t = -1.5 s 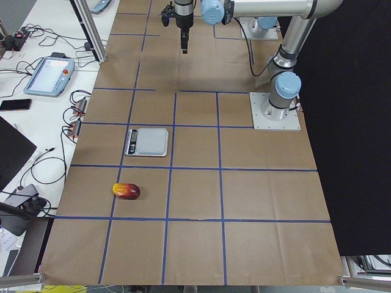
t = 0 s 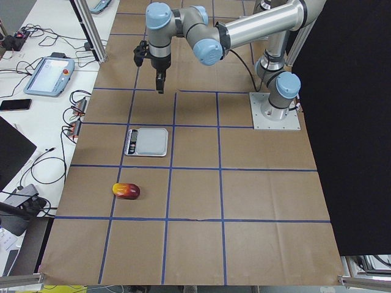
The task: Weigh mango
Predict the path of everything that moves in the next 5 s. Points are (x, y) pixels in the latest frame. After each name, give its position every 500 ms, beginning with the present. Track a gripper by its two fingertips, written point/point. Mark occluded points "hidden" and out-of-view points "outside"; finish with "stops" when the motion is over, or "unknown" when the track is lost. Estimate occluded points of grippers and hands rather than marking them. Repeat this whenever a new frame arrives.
red and yellow mango: (126, 191) (126, 191) (126, 191) (126, 191) (126, 191) (127, 185) (130, 168) (132, 151) (141, 143) (151, 139) (151, 140)
robot gripper: (161, 93)/(161, 87) (129, 147)/(131, 137) (114, 181)/(116, 169) (113, 197)/(116, 184) (116, 201)/(119, 187) (119, 197)/(121, 183) (121, 180)/(123, 166) (124, 163)/(126, 149) (134, 153)/(136, 141) (148, 147)/(149, 136) (153, 122)/(154, 112)

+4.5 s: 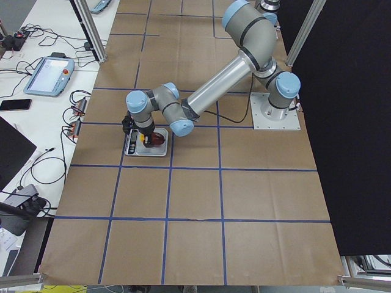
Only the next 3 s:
robot gripper: (148, 146)/(149, 136) (153, 121)/(154, 112) (158, 96)/(159, 88) (163, 73)/(164, 65) (168, 65)/(168, 59) (173, 58)/(173, 52) (177, 53)/(177, 46)

